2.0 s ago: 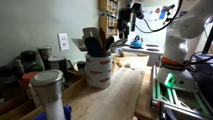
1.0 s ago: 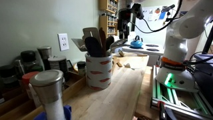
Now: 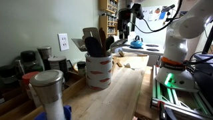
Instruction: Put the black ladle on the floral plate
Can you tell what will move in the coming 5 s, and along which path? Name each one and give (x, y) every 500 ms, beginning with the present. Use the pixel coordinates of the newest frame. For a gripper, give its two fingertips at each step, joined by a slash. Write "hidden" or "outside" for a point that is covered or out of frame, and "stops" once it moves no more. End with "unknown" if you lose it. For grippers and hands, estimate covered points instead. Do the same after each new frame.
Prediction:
black ladle: (105, 52) (105, 52) (105, 52) (105, 52) (105, 52) (105, 52) (106, 49) (107, 41) (110, 28) (112, 22) (112, 24)
gripper: (126, 42)/(121, 40) (126, 42)/(121, 40) (123, 37)/(118, 34) (119, 34)/(114, 29) (114, 40)/(109, 34) (112, 43)/(108, 37) (109, 42)/(108, 40) (111, 33)/(111, 32) (114, 17)/(113, 16) outside (121, 7)/(120, 6)

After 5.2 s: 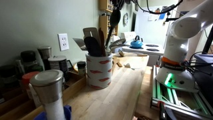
black ladle: (112, 25) (110, 37) (111, 43) (111, 45) (111, 47) hidden hidden hidden hidden hidden hidden
gripper: (114, 15)/(114, 15) (109, 31)/(109, 31) (109, 37)/(108, 38) (108, 38)/(108, 39) (107, 44)/(106, 44) (105, 48)/(104, 48) (99, 50)/(98, 51) (97, 50)/(96, 51) (97, 49)/(94, 51) (99, 48)/(92, 54) (102, 44)/(94, 49)

